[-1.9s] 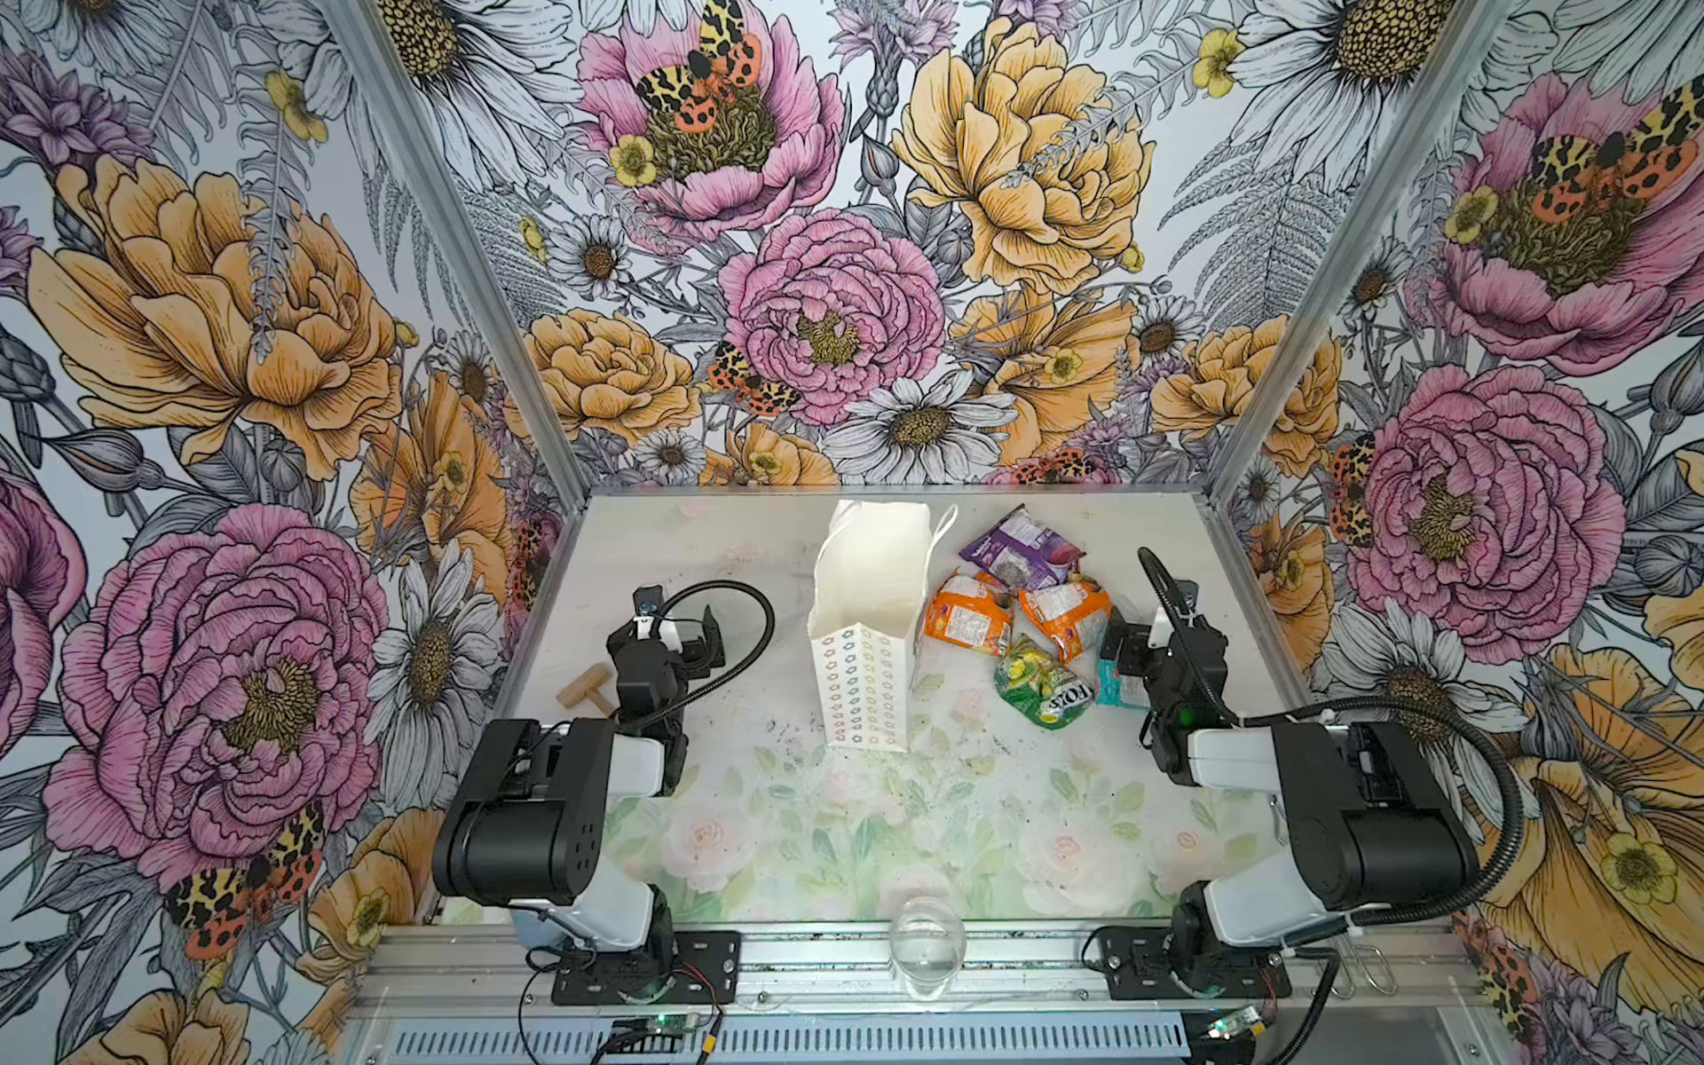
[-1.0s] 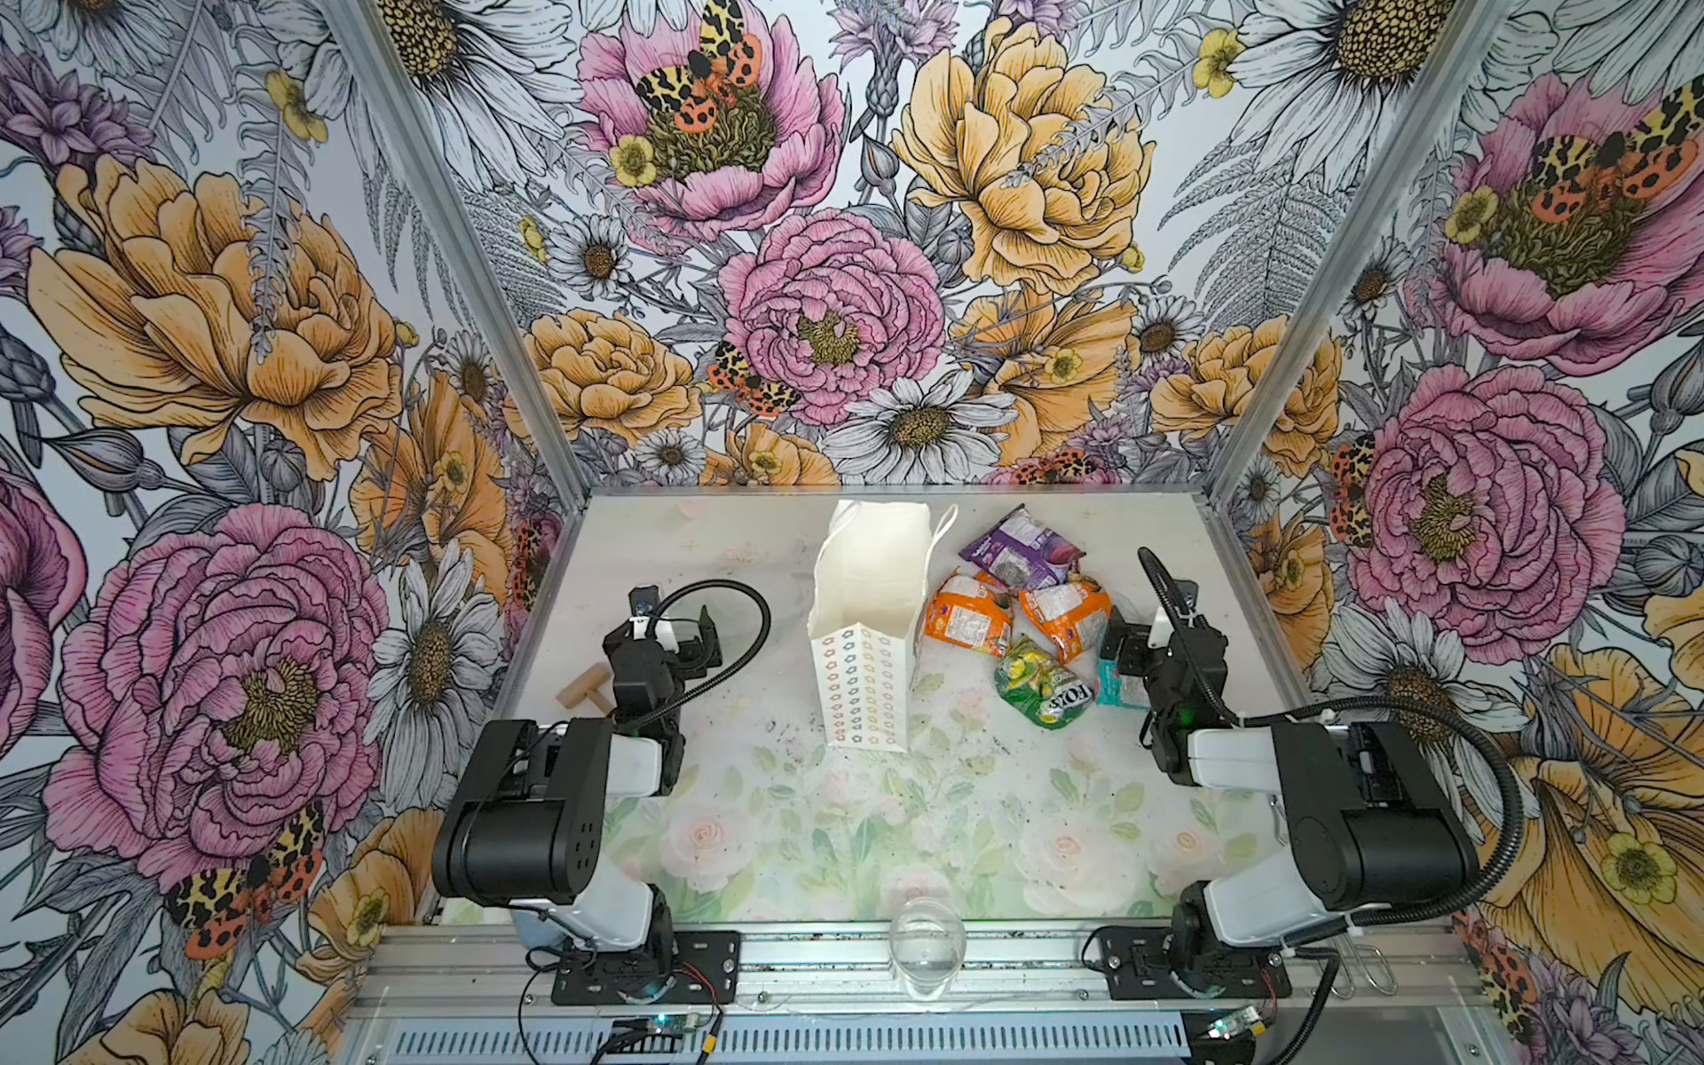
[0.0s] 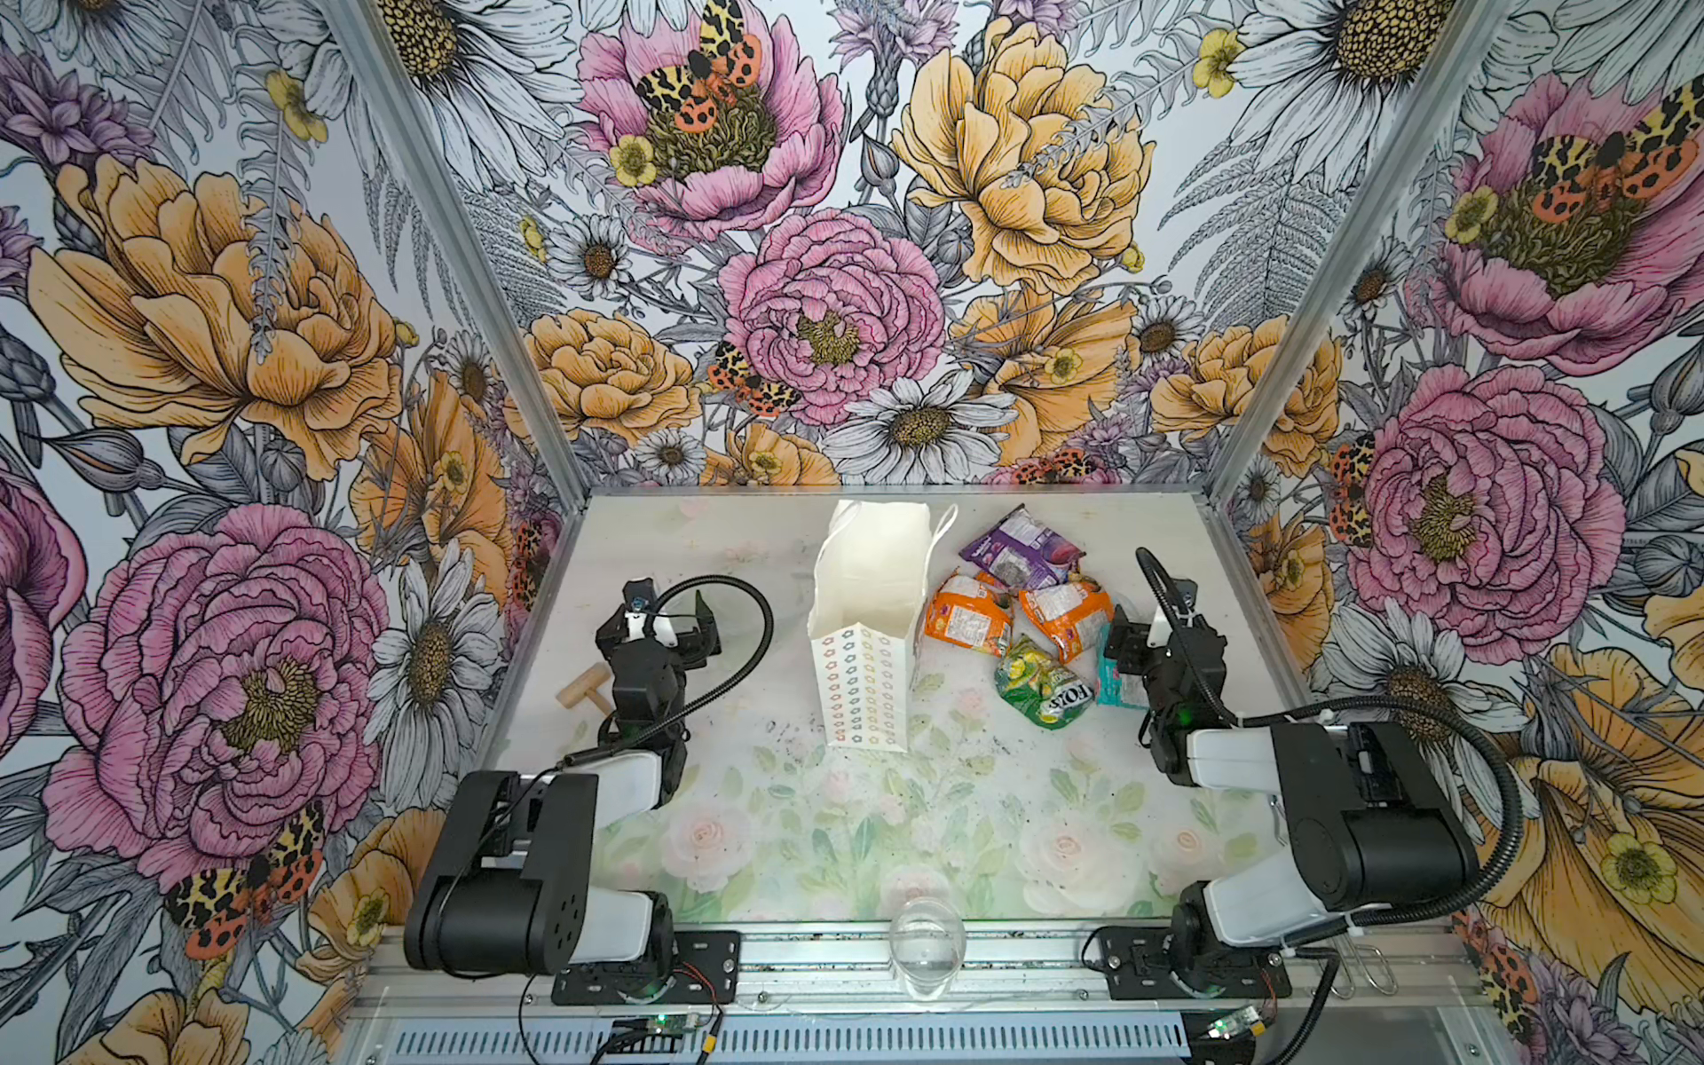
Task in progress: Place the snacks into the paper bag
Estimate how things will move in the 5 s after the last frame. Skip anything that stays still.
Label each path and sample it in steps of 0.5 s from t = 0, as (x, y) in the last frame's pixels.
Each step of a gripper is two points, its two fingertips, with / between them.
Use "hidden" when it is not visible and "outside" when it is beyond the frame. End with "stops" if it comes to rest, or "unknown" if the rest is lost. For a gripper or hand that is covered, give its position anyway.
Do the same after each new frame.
left gripper: (655, 602)/(700, 594) (617, 588)/(672, 577) (594, 563)/(652, 545) (697, 531)/(742, 520) (792, 555)/(821, 556) (827, 575)/(847, 583) (820, 571)/(838, 575) (816, 568)/(829, 569) stops
right gripper: (1113, 615)/(1153, 618) (1132, 556)/(1169, 557) (1120, 528)/(1148, 516) (1102, 541)/(1126, 518) (1095, 550)/(1119, 524) (1092, 553)/(1116, 525) (1092, 556)/(1116, 527) (1092, 558)/(1116, 529) (1092, 559)/(1116, 530) (1092, 559)/(1116, 530) (1080, 573)/(1102, 543)

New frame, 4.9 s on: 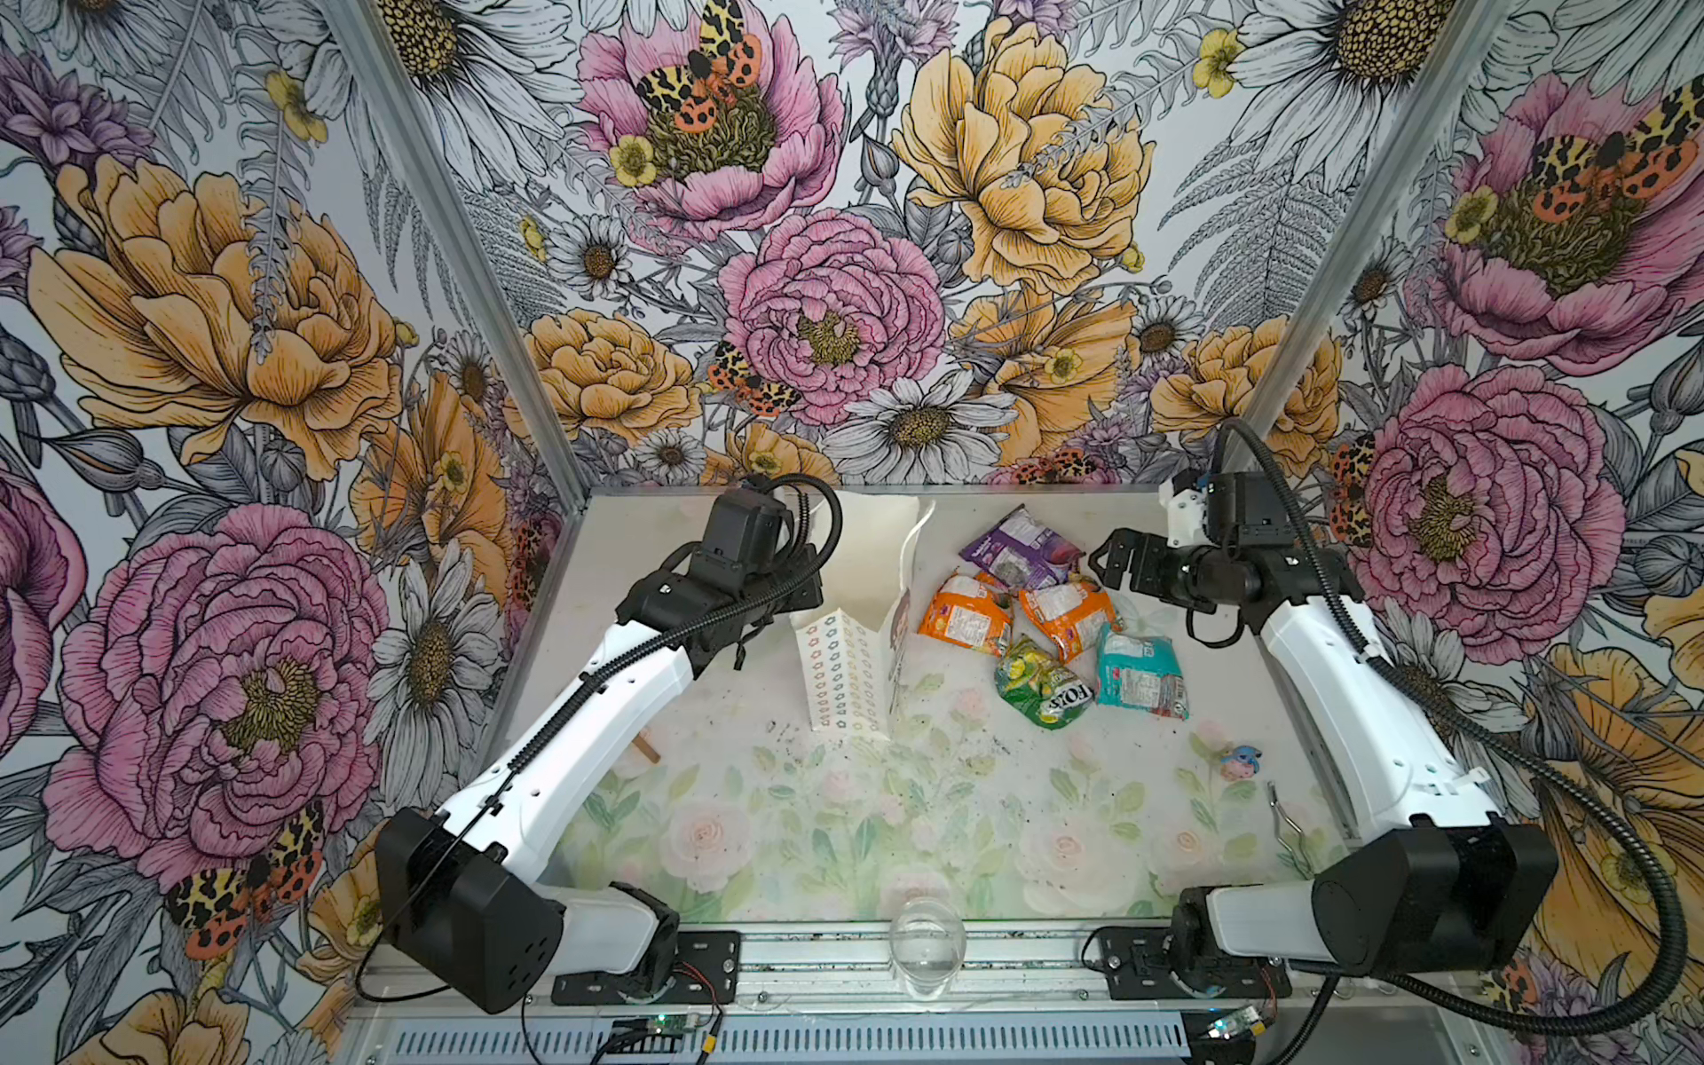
green and yellow snack packet: (1044, 684) (1044, 684) (1043, 684) (1041, 684) (1032, 668) (1025, 612) (1038, 420) (974, 338) (900, 366) (866, 416) (858, 473)
right gripper: (1086, 564)/(1110, 535) (1057, 607)/(1070, 572) (1030, 662)/(1034, 629) (1021, 679)/(1026, 652) (1028, 664)/(1028, 653) (1028, 613)/(1030, 603) (1040, 435)/(1043, 424) (975, 361)/(978, 351) (904, 388)/(907, 378) (872, 434)/(875, 423) (866, 484)/(868, 473)

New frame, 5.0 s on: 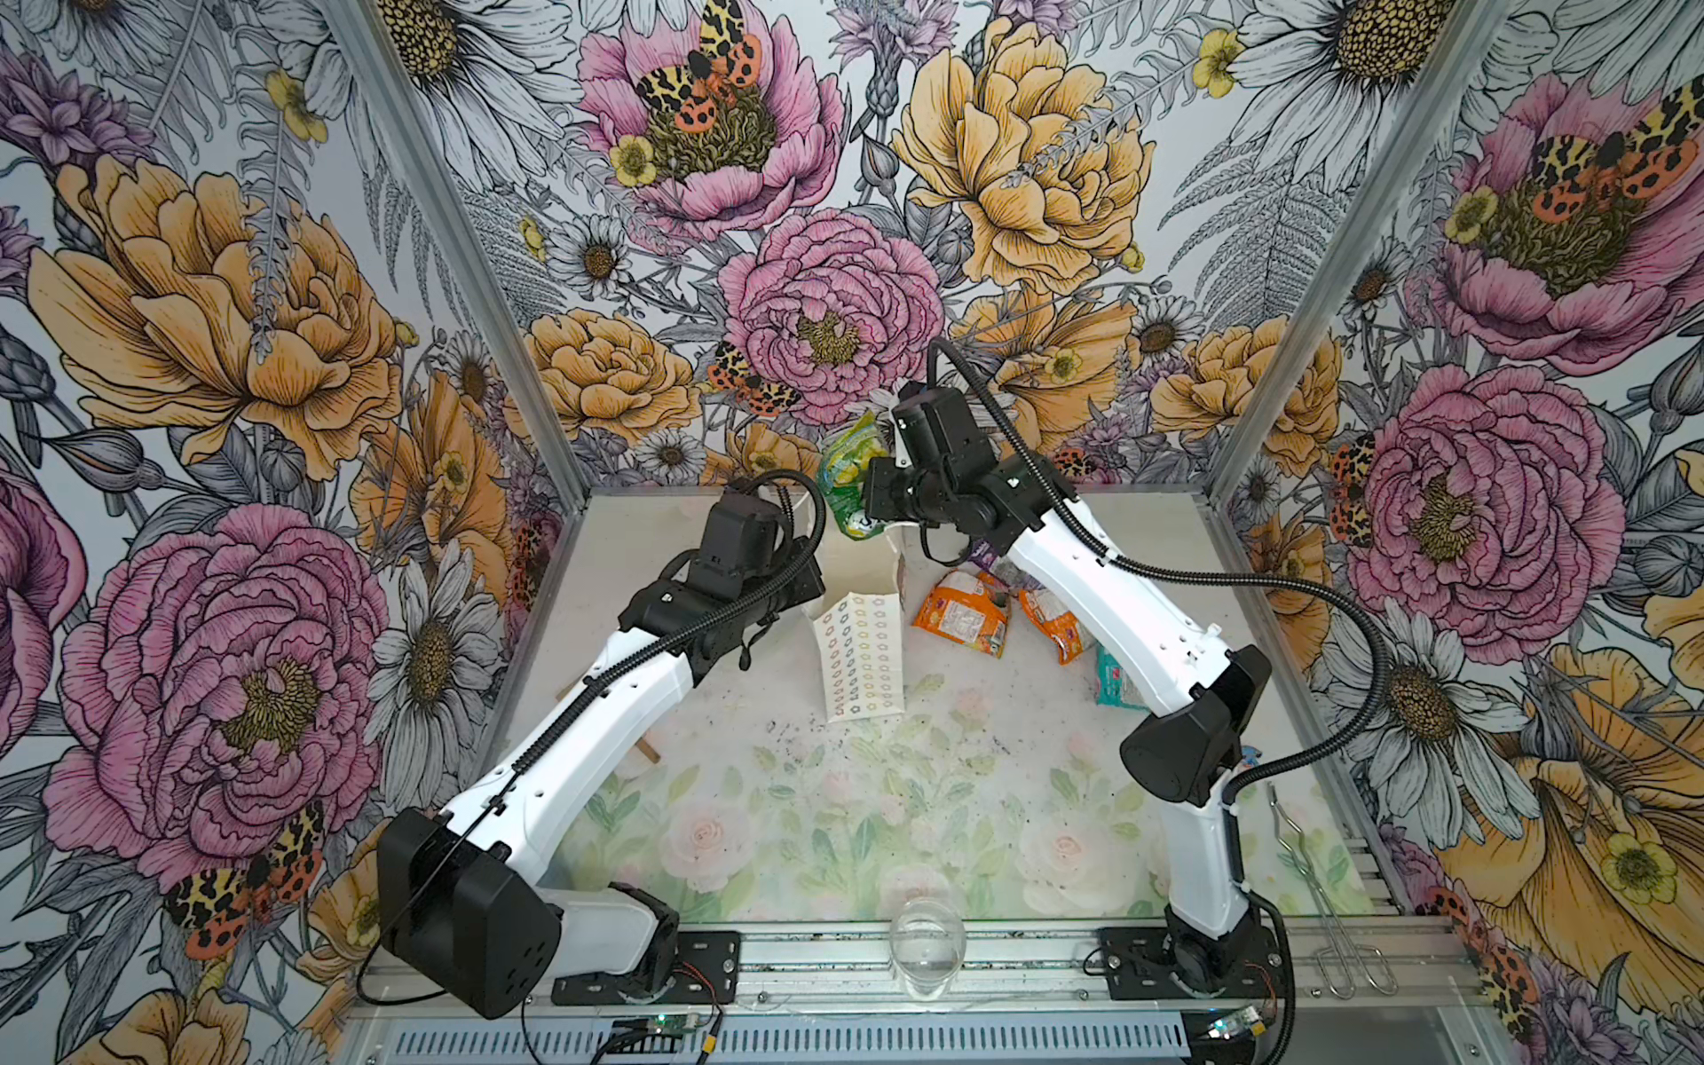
green and yellow snack packet: (857, 477) (863, 424) (859, 417) (853, 464) (862, 497) (871, 513) (873, 527) (871, 536) hidden hidden hidden
right gripper: (865, 487)/(868, 477) (869, 440)/(871, 430) (866, 434)/(868, 423) (858, 479)/(860, 468) (865, 510)/(867, 500) (875, 527)/(878, 516) (876, 538)/(879, 528) (876, 545)/(879, 532) (876, 555)/(881, 516) (867, 539)/(881, 502) (943, 551)/(964, 521)

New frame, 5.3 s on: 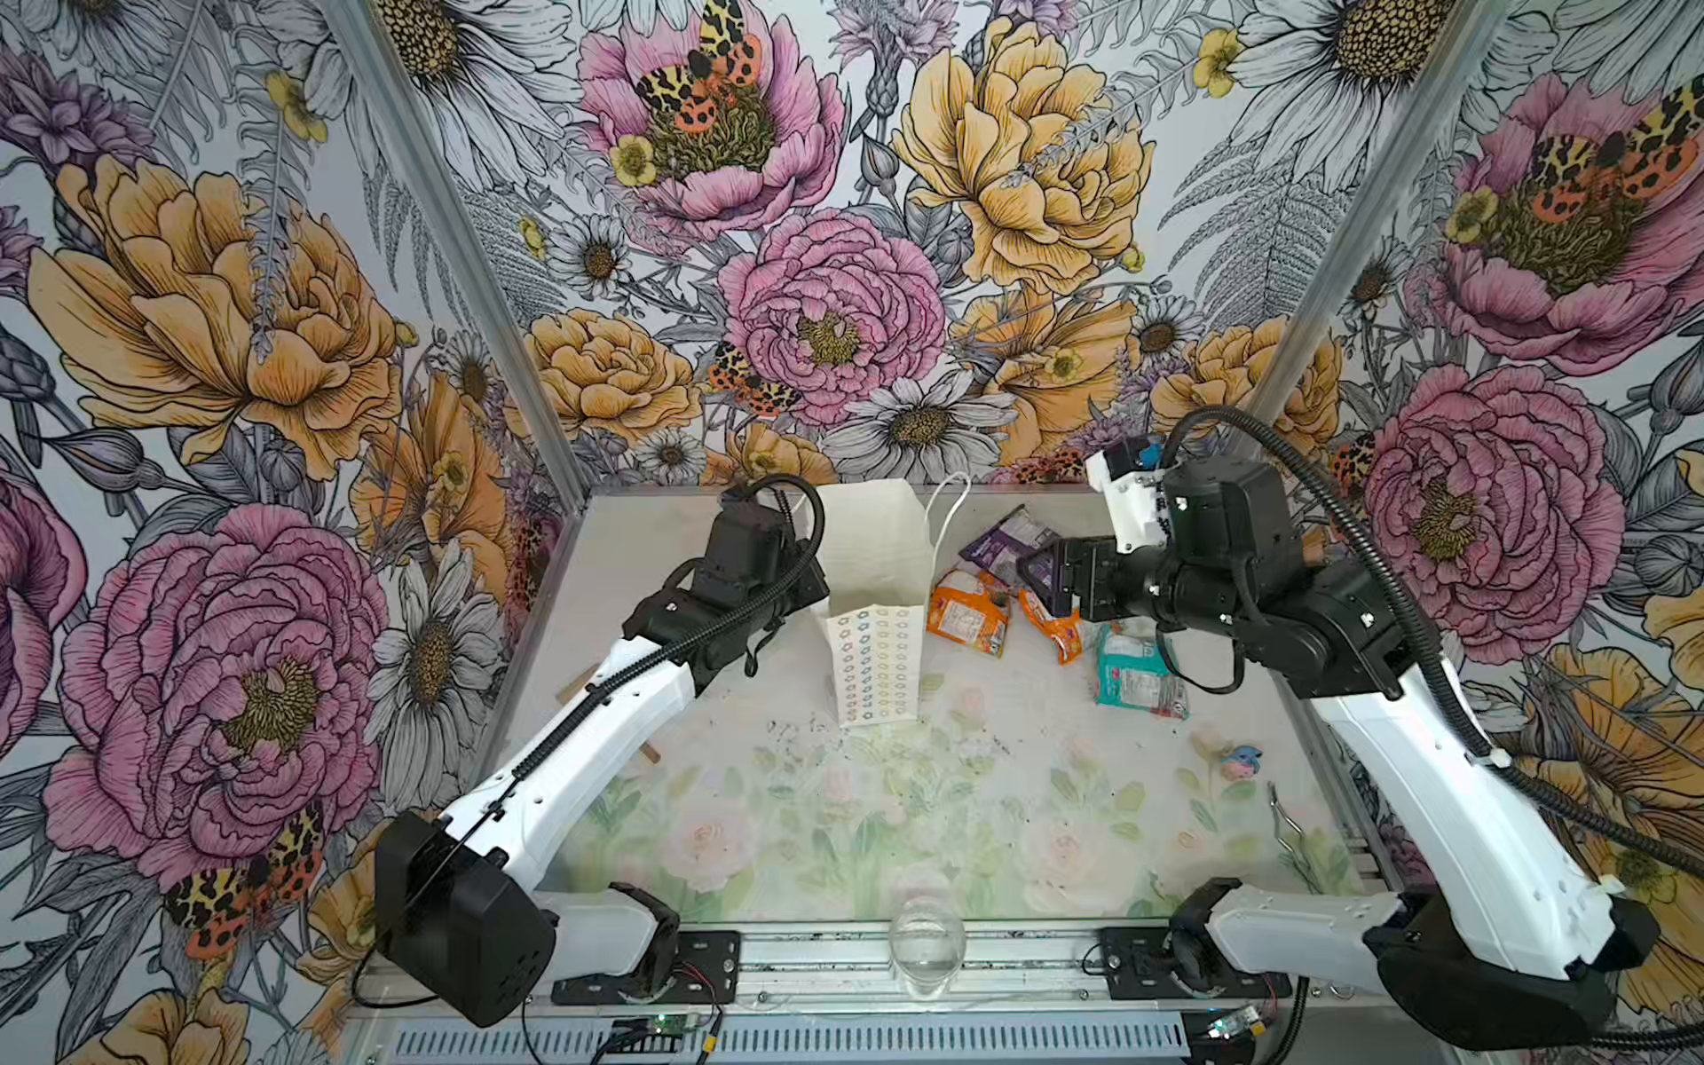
orange snack packet: (969, 612) (969, 612) (968, 612) (967, 612) (967, 612) (967, 613) (967, 616) (967, 622) (976, 609) (993, 527) (984, 405)
right gripper: (1022, 572)/(1046, 546) (1006, 634)/(1009, 591) (982, 647)/(976, 611) (975, 639)/(966, 610) (969, 633)/(958, 610) (967, 630)/(954, 610) (967, 626)/(957, 613) (970, 625)/(965, 615) (982, 607)/(979, 598) (994, 530)/(995, 520) (982, 416)/(985, 408)

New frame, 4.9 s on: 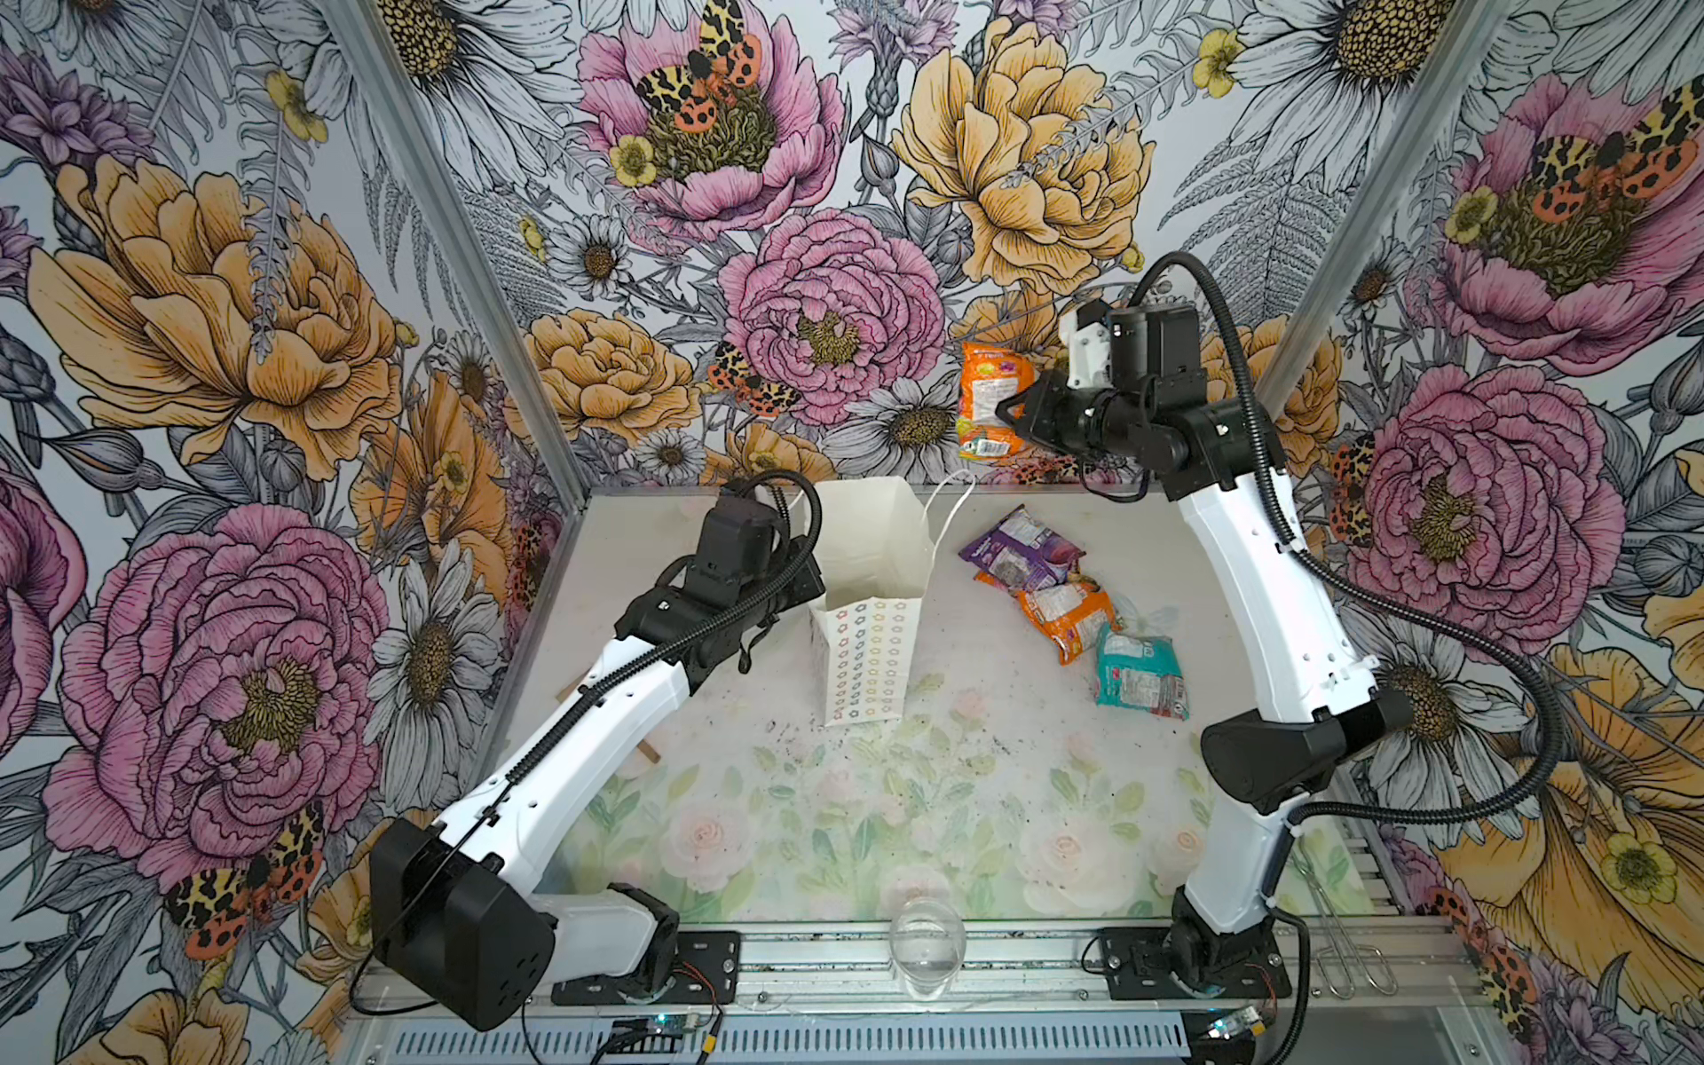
orange snack packet: (998, 402) (890, 424) (865, 465) (861, 511) (857, 556) (855, 574) (857, 581) (862, 624) stops
right gripper: (996, 413)/(998, 405) (891, 437)/(894, 429) (868, 475)/(870, 467) (864, 517)/(866, 508) (860, 559)/(863, 548) (860, 571)/(863, 560) (862, 577)/(865, 566) (858, 588)/(867, 554) (857, 571)/(871, 536) (884, 539)/(902, 510) (974, 509)/(997, 482)

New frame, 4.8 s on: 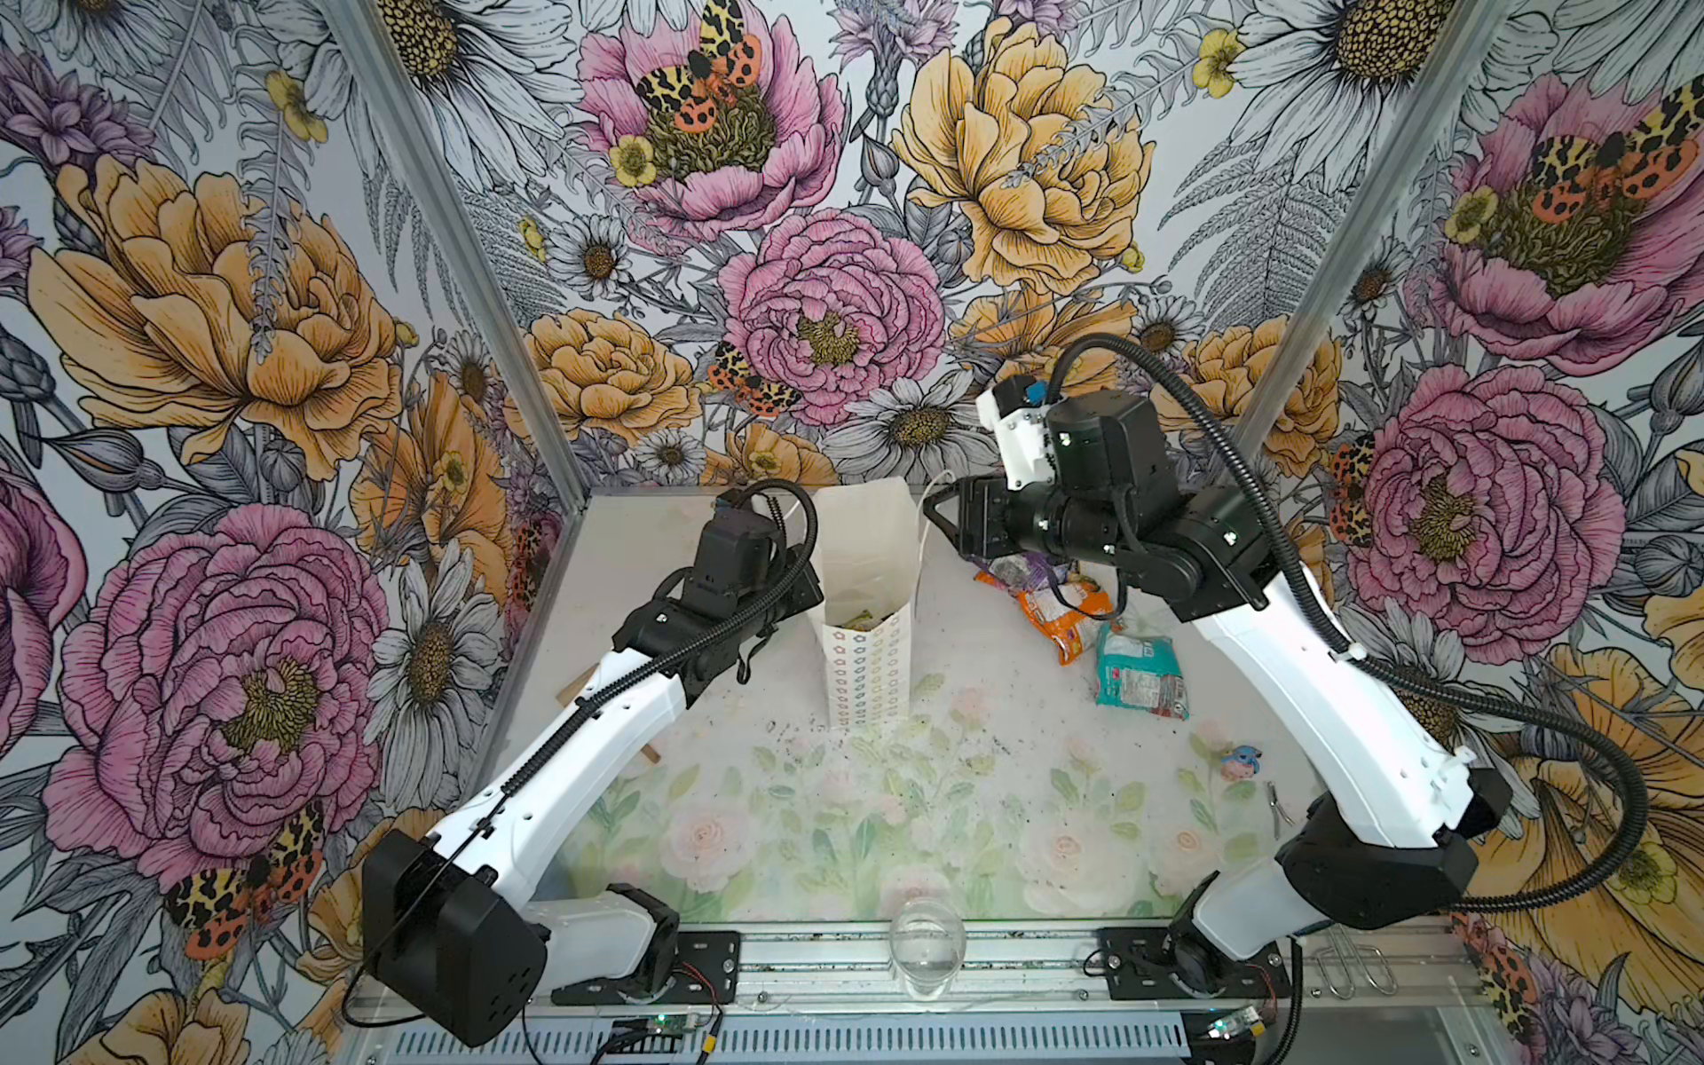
right gripper: (924, 514)/(945, 487) (1049, 501)/(1073, 474) (1068, 544)/(1094, 514) (1072, 576)/(1099, 544) (1061, 593)/(1088, 560) (1052, 602)/(1082, 569) (1048, 607)/(1077, 578) (1045, 607)/(1074, 578) (1046, 605)/(1073, 580) (1053, 611)/(1073, 592) (1061, 614)/(1073, 600)

